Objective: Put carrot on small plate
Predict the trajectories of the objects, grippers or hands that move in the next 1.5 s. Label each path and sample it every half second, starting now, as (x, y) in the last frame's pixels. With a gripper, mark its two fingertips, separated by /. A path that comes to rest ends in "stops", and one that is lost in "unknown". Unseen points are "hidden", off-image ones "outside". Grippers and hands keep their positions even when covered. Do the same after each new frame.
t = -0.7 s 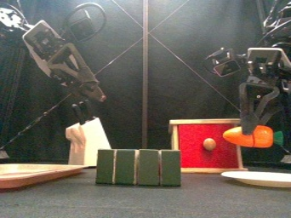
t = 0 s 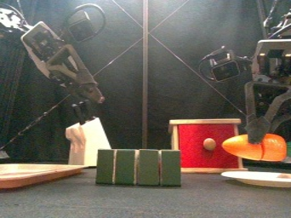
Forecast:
orange toy carrot: (256, 147) (256, 159) (257, 164) (257, 164)
right gripper: (255, 143)/(256, 147) (254, 141)/(257, 151) (253, 138)/(257, 152) (251, 136)/(255, 150)

